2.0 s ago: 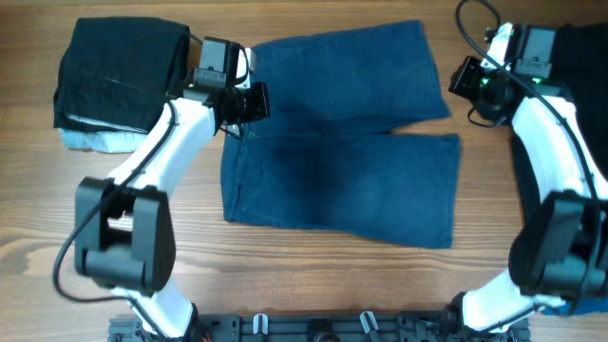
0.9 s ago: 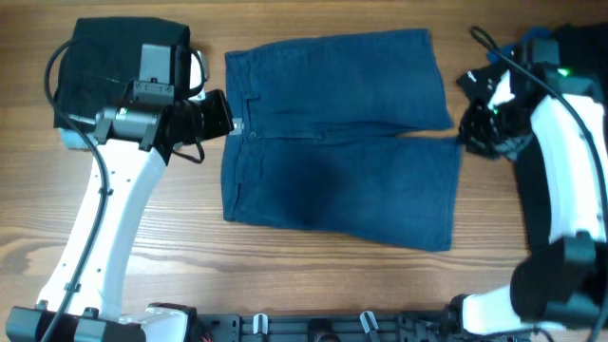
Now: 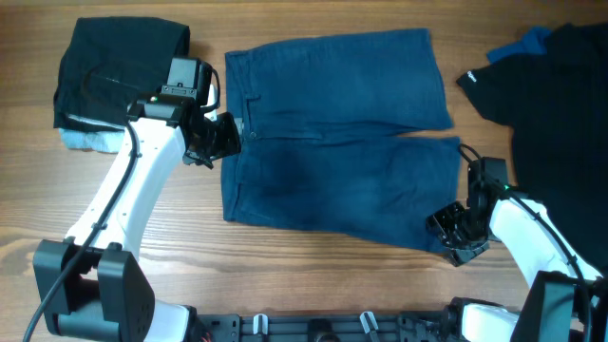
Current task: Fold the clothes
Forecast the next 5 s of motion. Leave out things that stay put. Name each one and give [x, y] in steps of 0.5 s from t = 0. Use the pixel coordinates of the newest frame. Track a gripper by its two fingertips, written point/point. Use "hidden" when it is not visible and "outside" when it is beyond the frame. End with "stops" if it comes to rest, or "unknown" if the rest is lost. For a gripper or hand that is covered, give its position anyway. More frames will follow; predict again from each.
blue shorts: [339, 139] [339, 139] [339, 139] [339, 139] [335, 117] [337, 97] [335, 95] [329, 94] [325, 93] [324, 94] [332, 100]
robot's left gripper: [219, 151]/[237, 146] [214, 179]/[237, 171] [225, 227]/[245, 213] [236, 217]/[237, 216] [225, 201]/[225, 201] [216, 91]/[217, 91] [208, 78]/[208, 78] [210, 76]/[210, 76] [212, 79]/[234, 65] [222, 70]/[222, 70] [244, 112]/[244, 112]
robot's right gripper: [429, 230]/[445, 255] [435, 231]/[435, 231] [434, 230]/[435, 230] [434, 230]/[434, 230] [448, 186]/[448, 186] [456, 97]/[456, 98] [445, 57]/[445, 57] [420, 48]/[420, 48] [393, 29]/[418, 44] [400, 72]/[401, 72] [367, 118]/[367, 118]

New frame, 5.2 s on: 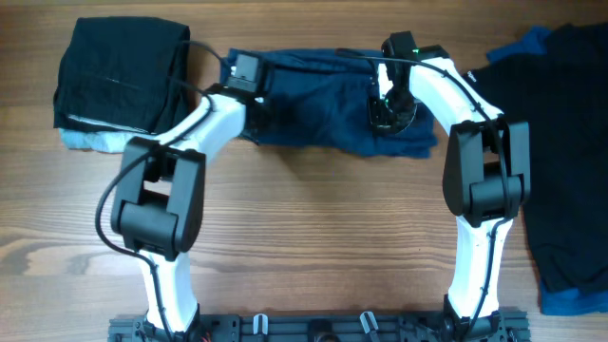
blue shorts: [334, 102] [334, 125] [334, 129] [334, 129] [334, 129] [334, 129] [334, 129] [334, 129] [334, 126] [332, 119] [329, 117]
robot's left gripper: [263, 123]/[263, 123] [258, 163]/[258, 163] [259, 110]/[259, 110] [238, 101]/[238, 101] [228, 77]/[228, 77] [229, 106]/[229, 106] [210, 164]/[228, 155] [215, 167]/[240, 156] [229, 164]/[229, 164] [228, 101]/[228, 101] [233, 84]/[233, 84]
robot's right gripper: [379, 133]/[379, 133] [423, 153]/[423, 153] [408, 90]/[409, 90] [373, 85]/[374, 84] [374, 70]/[389, 69] [382, 77]/[402, 76] [389, 111]/[410, 110] [385, 130]/[406, 130] [383, 125]/[400, 124] [339, 122]/[339, 122] [315, 152]/[315, 152]

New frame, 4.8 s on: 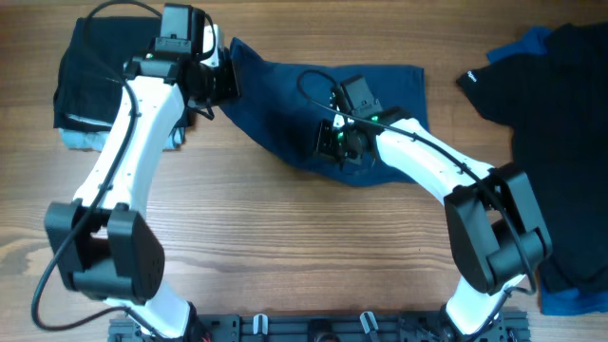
blue shorts: [330, 117] [323, 120] [306, 127] [315, 126] [315, 126] [316, 126] [316, 125] [311, 114] [307, 110] stops
robot's left gripper: [233, 90]/[234, 90] [243, 87]/[244, 87] [215, 89]/[226, 87] [200, 110]/[229, 104] [204, 139]/[231, 137] [197, 138]/[227, 136] [220, 134]/[220, 134] [229, 91]/[230, 91] [230, 84]/[231, 84] stops
robot's right gripper: [316, 150]/[316, 150] [300, 154]/[300, 154] [289, 167]/[290, 167] [344, 155]/[344, 156] [343, 156]/[344, 156] [342, 156]/[344, 156] [340, 154]/[344, 156] [312, 137]/[313, 137] [287, 154]/[287, 154] [291, 126]/[291, 126] [303, 64]/[303, 64]

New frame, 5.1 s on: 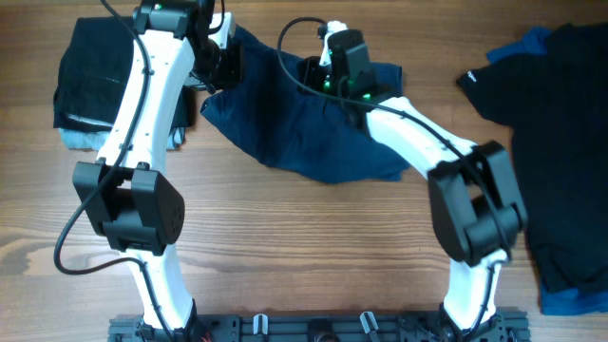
blue shorts: [306, 110] [306, 110] [307, 110] [309, 109] [322, 108] [339, 107] [354, 107] [358, 110] stops
robot's left gripper: [234, 84]/[235, 84] [235, 84]/[236, 84] [235, 84]/[236, 84] [236, 82]/[236, 82] [256, 77]/[257, 77] [299, 68]/[299, 68] [341, 70]/[341, 70] [358, 85]/[358, 85] [373, 89]/[390, 92] [263, 93]/[279, 93] [262, 96]/[278, 95]
robot's right gripper: [299, 66]/[300, 66] [298, 85]/[298, 85] [291, 73]/[291, 73] [364, 71]/[366, 71] [402, 154]/[402, 154] [398, 162]/[398, 162] [397, 163]/[399, 163] [428, 131]/[431, 131] [432, 109]/[437, 110] [393, 122]/[409, 126] [382, 125]/[399, 134]

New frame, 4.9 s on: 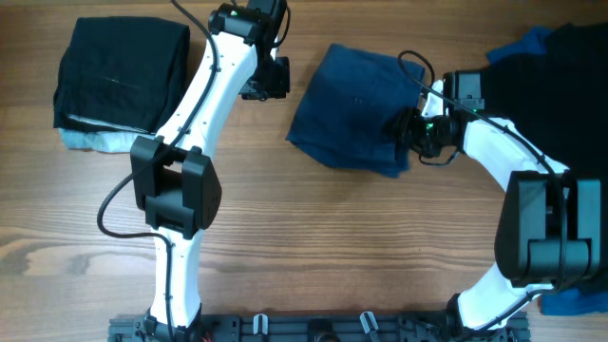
robot's left gripper: [262, 95]/[278, 95] [261, 97]/[277, 97] [261, 97]/[277, 97] [298, 116]/[303, 115] [381, 150]/[381, 150] [355, 151]/[356, 151] [350, 158]/[350, 158] [349, 158]/[349, 158] [348, 158]/[348, 158] [348, 158]/[348, 158] [335, 92]/[335, 92]
robot's right gripper: [383, 128]/[402, 139] [391, 114]/[407, 123] [393, 104]/[404, 111] [404, 87]/[404, 87] [402, 90]/[402, 90] [402, 92]/[402, 92] [401, 92]/[402, 92] [401, 82]/[402, 82] [410, 80]/[410, 80] [411, 89]/[434, 100] [419, 52]/[419, 52]

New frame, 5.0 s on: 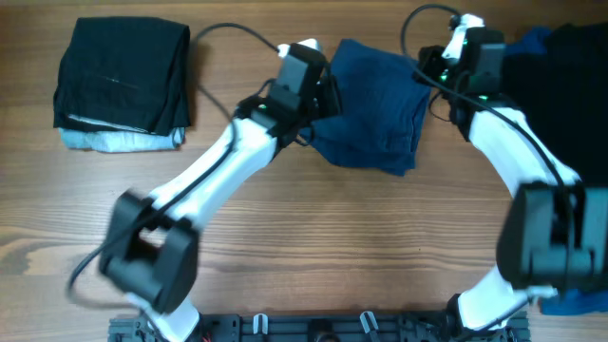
blue shorts: [369, 108] [369, 108] [369, 108] [369, 108] [369, 108] [369, 108] [369, 108] [352, 113] [301, 101] [290, 98] [290, 98]
robot's left gripper: [335, 92]/[335, 92] [355, 137]/[355, 137] [348, 50]/[349, 50] [331, 87]/[331, 87] [373, 62]/[374, 62] [374, 163]/[374, 163] [400, 107]/[400, 107] [379, 154]/[380, 154] [258, 96]/[264, 96] [345, 77]/[345, 77] [348, 38]/[348, 38]
robot's right gripper: [419, 52]/[419, 52] [402, 82]/[402, 82] [402, 111]/[402, 111] [399, 164]/[399, 164] [440, 112]/[475, 131] stops

